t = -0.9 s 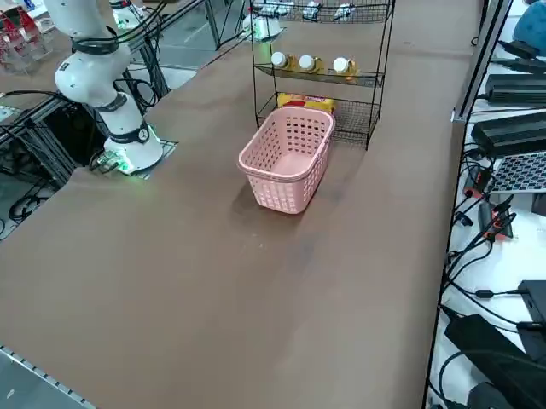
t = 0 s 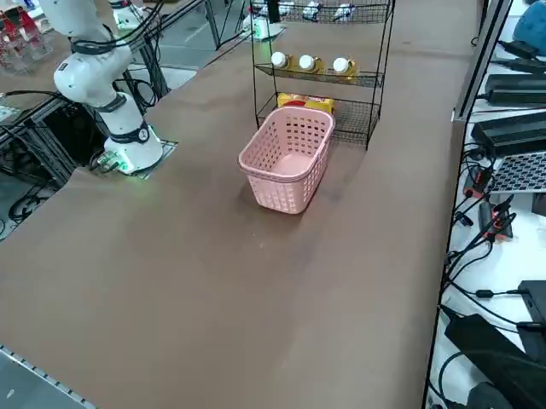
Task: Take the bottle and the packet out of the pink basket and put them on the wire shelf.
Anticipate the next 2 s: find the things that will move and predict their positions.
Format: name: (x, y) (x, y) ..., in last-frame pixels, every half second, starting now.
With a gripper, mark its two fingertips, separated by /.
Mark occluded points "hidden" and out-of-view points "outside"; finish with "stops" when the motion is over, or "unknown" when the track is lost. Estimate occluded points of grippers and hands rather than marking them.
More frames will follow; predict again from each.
gripper: (274, 21)/(274, 2) (258, 27)/(270, 7) (251, 36)/(270, 16) stops

